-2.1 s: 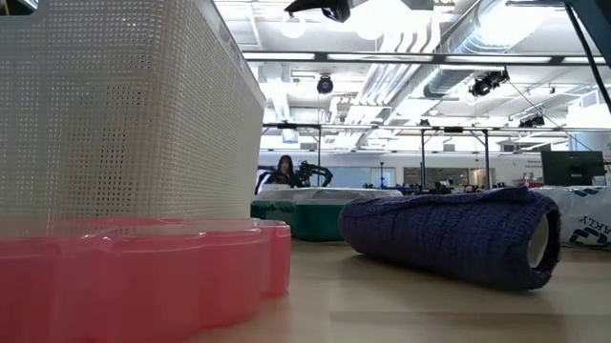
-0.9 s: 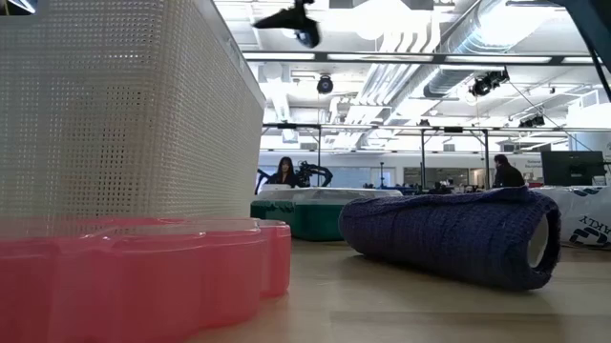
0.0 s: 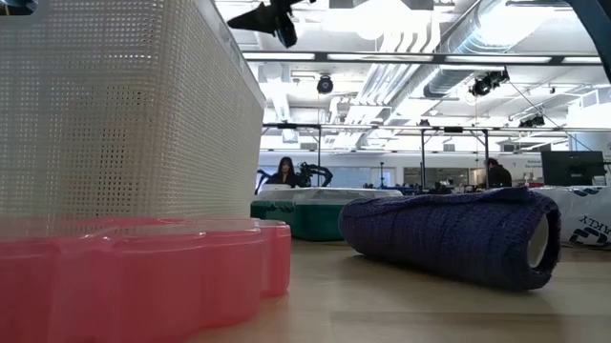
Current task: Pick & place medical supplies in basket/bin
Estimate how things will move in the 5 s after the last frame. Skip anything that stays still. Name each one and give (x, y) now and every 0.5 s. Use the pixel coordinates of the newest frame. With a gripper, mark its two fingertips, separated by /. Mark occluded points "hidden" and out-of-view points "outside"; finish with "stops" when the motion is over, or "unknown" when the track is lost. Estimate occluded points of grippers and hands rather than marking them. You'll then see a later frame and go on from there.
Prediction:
reddish printed plastic packet: hidden (212, 8) (218, 9) (223, 11) (227, 15) (233, 22) (239, 29) (240, 32) (238, 31) (232, 22) (215, 19)
robot's left gripper: (200, 7)/outside outside outside outside outside (219, 3)/outside (217, 1)/outside (214, 10)/outside (212, 7)/outside outside outside
robot's right gripper: outside/(228, 19) outside/(226, 7) outside/(232, 19) outside/(231, 19) outside/(236, 22) (228, 10)/(241, 31) (230, 14)/(243, 36) (231, 16)/(243, 38) (231, 16)/(243, 39) (228, 6)/(241, 35) (249, 28)/(260, 59)

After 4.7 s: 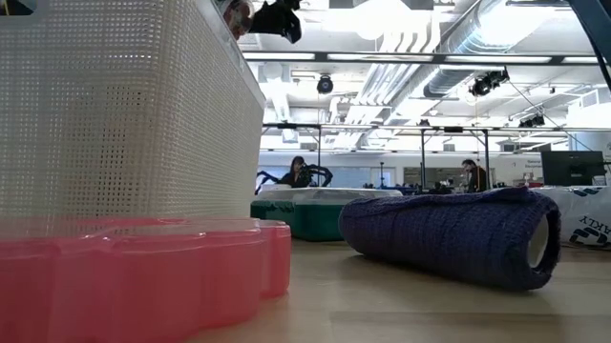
reddish printed plastic packet: (229, 19) (205, 19) hidden hidden hidden hidden hidden hidden hidden hidden hidden
robot's left gripper: outside outside (178, 60)/(180, 29) (196, 101)/(184, 72) (195, 129)/(176, 110) (193, 129)/(177, 111) (185, 100)/(170, 81) (153, 140)/(139, 139) (155, 165)/(150, 158) (148, 167)/(136, 158) (106, 168)/(85, 145)
robot's right gripper: (228, 5)/(241, 35) (254, 19)/(264, 56) outside/(291, 17) outside/(307, 17) outside/(312, 21) outside/(312, 21) outside/(309, 17) stops

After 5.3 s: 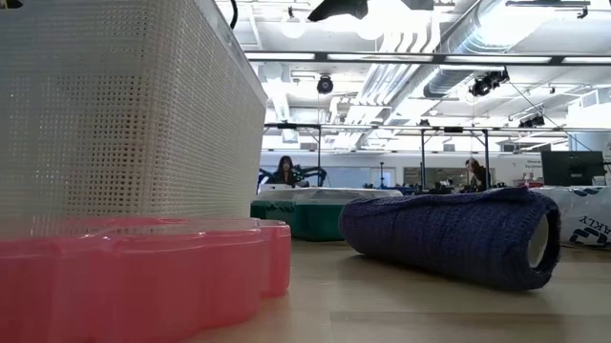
green first aid box: (327, 214) (327, 214) (327, 214) (327, 214) (327, 214) (327, 214) (327, 214) (326, 214) (331, 213) (346, 111) (348, 31)
robot's left gripper: (131, 152)/(111, 120) (125, 157)/(105, 128) (112, 160)/(92, 141) (146, 114)/(133, 100) (193, 24)/(193, 3) outside outside outside outside outside outside
robot's right gripper: outside/(309, 19) outside/(309, 19) (324, 25)/(341, 46) (350, 61)/(363, 76) (362, 89)/(372, 100) (364, 160)/(375, 168) (366, 193)/(377, 198) (368, 206)/(379, 211) (364, 208)/(365, 208) (373, 129)/(373, 129) (364, 32)/(364, 32)

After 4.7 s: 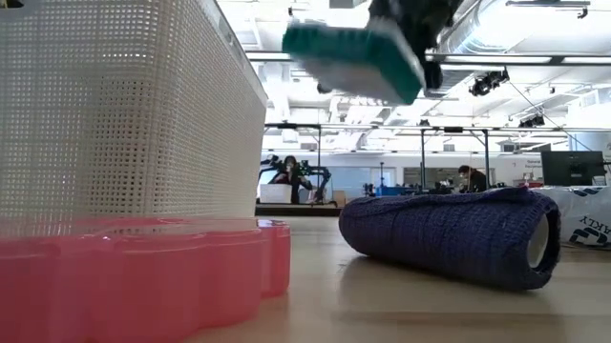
green first aid box: (353, 61) (344, 11) (336, 13) (332, 14) (328, 14) (326, 12) (294, 6) (263, 0) hidden hidden hidden
robot's left gripper: outside outside outside outside outside outside outside outside (125, 11)/outside (109, 66)/(104, 46) (100, 80)/(89, 50)
robot's right gripper: (375, 82)/(375, 83) (348, 25)/(348, 25) (340, 22)/(340, 22) (339, 19)/(339, 19) (339, 25)/(339, 25) (339, 27)/(339, 29) (341, 14)/(345, 29) (365, 31)/(371, 42) (357, 26)/(364, 37) (349, 14)/(356, 28) (350, 14)/(356, 28)

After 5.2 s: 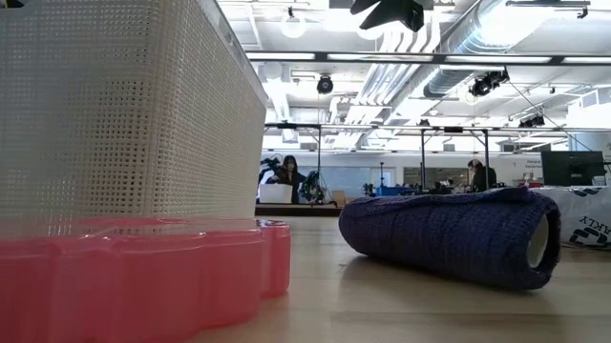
robot's left gripper: (103, 93)/(90, 63) (89, 102)/(62, 67) (108, 106)/(78, 72) (130, 120)/(96, 80) (133, 130)/(98, 93) (110, 121)/(86, 96) (112, 129)/(82, 107) (128, 136)/(95, 115) (144, 134)/(122, 113) (152, 138)/(127, 118) (155, 154)/(129, 136)
robot's right gripper: (352, 15)/(358, 29) (358, 21)/(364, 35) (358, 22)/(364, 35) (357, 21)/(364, 35) (357, 20)/(364, 35) (357, 20)/(364, 35) (357, 20)/(363, 34) (356, 17)/(363, 33) (356, 17)/(363, 33) (357, 17)/(363, 33) (328, 14)/(336, 30)

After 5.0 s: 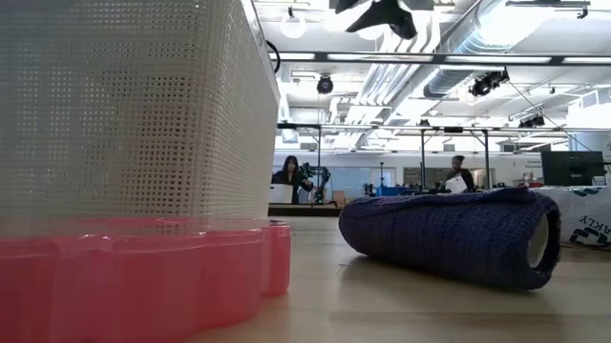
white mesh basket: (129, 111) (129, 111) (127, 110) (123, 108) (121, 106) stops
robot's left gripper: (155, 154)/(129, 136) (154, 155)/(129, 136) (156, 154)/(130, 133) (139, 150)/(112, 123) (128, 149)/(109, 117) (128, 148)/(111, 116) (139, 127)/(124, 94) (135, 143)/(120, 114) (143, 139)/(122, 100) (141, 134)/(120, 101) (168, 139)/(151, 137)
robot's right gripper: (333, 14)/(342, 31) (278, 53)/(287, 67) (265, 79)/(275, 91) (266, 90)/(267, 91) stops

